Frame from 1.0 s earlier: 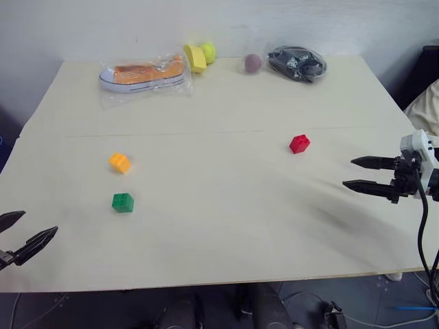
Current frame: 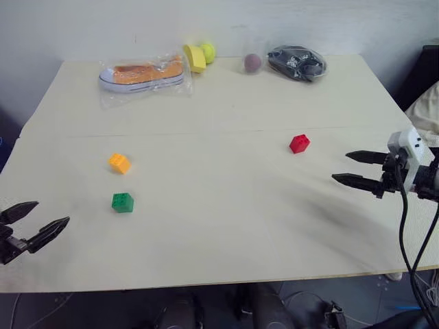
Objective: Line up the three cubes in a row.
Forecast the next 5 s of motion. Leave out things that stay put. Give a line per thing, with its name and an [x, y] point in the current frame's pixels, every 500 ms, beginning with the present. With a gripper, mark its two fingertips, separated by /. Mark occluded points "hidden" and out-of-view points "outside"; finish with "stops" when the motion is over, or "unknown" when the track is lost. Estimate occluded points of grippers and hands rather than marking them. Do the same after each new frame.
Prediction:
red toy brick: [300, 144] [300, 144] [298, 143] [277, 158] [261, 224] [254, 225] [259, 226] stops
green toy brick: [123, 203] [123, 203] [120, 204] [123, 202] hidden hidden [125, 200] [125, 201] [126, 202] [137, 208] [182, 236]
left gripper: [39, 202]/[70, 217] [167, 168]/[176, 205] [191, 162]/[195, 204] [191, 173]/[192, 215] [198, 198]/[192, 241] [190, 202]/[187, 243] [99, 206]/[119, 234] [111, 202]/[123, 225] [122, 199]/[127, 217] [139, 202]/[140, 217] [185, 230]/[184, 245]
right gripper: [345, 155]/[331, 175] [314, 126]/[290, 135] [302, 136]/[285, 145] [278, 153]/[266, 164] [255, 215]/[254, 235] [246, 210]/[254, 244] [265, 176]/[273, 212] [268, 176]/[275, 214] [270, 175]/[277, 215] [274, 183]/[283, 224] [281, 208]/[294, 250]

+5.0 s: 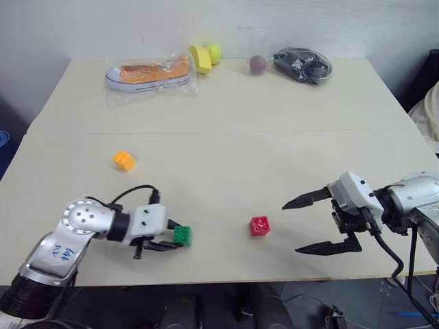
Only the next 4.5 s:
green toy brick: [182, 236] [210, 225] stops
orange toy brick: [124, 161] [126, 160] [128, 160] [127, 160] [126, 160] [123, 162] [141, 198] [154, 222] [153, 224] [152, 225]
left gripper: [185, 230]/[184, 245] [212, 219]/[212, 234] [211, 219]/[210, 247] [159, 187]/[169, 209] [107, 156]/[128, 170] [123, 156]/[136, 163] [155, 195]/[158, 207] [170, 220]/[167, 235] [160, 215]/[156, 238] [145, 205]/[140, 239]
right gripper: [281, 208]/[294, 250] [281, 210]/[292, 252] [280, 210]/[290, 252] [277, 186]/[282, 224] [274, 163]/[273, 197] [273, 159]/[270, 192] [277, 183]/[280, 220] [282, 193]/[287, 231] [289, 195]/[294, 233] [298, 197]/[305, 234]

